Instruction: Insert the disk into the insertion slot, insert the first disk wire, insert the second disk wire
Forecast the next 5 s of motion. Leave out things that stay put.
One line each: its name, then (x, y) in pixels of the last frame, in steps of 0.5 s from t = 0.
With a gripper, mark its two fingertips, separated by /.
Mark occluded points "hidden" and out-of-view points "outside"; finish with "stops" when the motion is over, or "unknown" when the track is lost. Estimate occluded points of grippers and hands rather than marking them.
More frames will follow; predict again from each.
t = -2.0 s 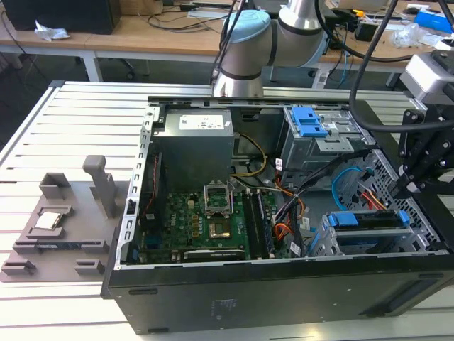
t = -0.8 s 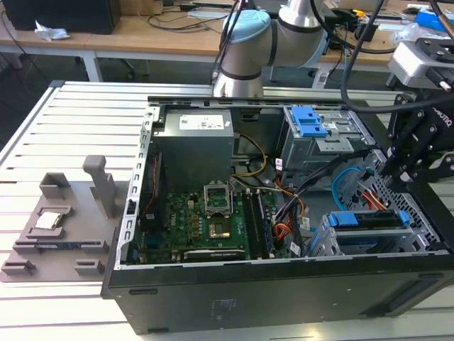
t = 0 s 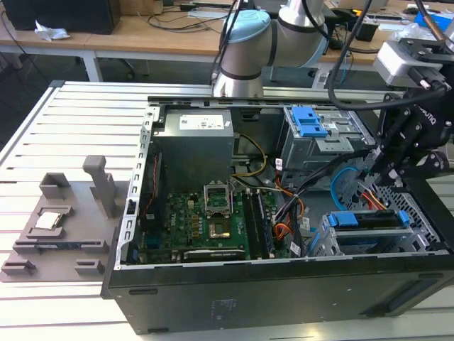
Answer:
blue disk cable: (340, 188) (337, 189) (336, 188) (336, 188) (337, 188) (339, 187) (339, 187) (340, 186) (340, 188) (341, 193) (343, 197)
gripper: (379, 169)/(385, 181) (373, 171)/(379, 182) (368, 173)/(374, 184) (367, 173)/(373, 185) (369, 170)/(375, 181) (365, 162)/(370, 173) (361, 162)/(366, 173) (359, 163)/(365, 173) (361, 166)/(363, 170) (363, 171)/(365, 174) (372, 188)/(374, 192)

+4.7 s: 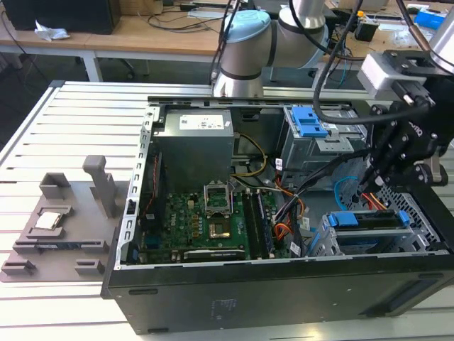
gripper: (366, 177)/(368, 181) (375, 194)/(377, 198) (380, 204)/(382, 208) (378, 205)/(380, 208) (375, 204)/(377, 208) (375, 205)/(378, 208) (377, 204)/(380, 208) (377, 205)/(379, 209) (375, 206)/(377, 209) (373, 206)/(375, 210) (376, 204)/(378, 207)

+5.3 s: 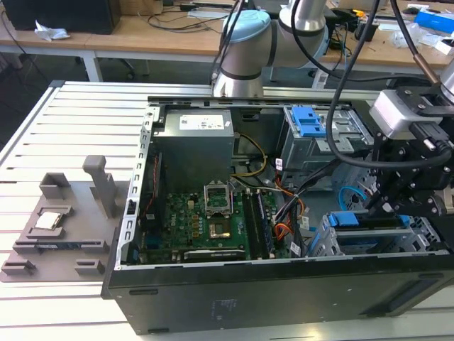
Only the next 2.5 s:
gripper: (376, 205)/(378, 208) (374, 208)/(376, 212) (373, 209)/(375, 213) (373, 209)/(375, 213) (376, 200)/(381, 209) (383, 192)/(383, 192)

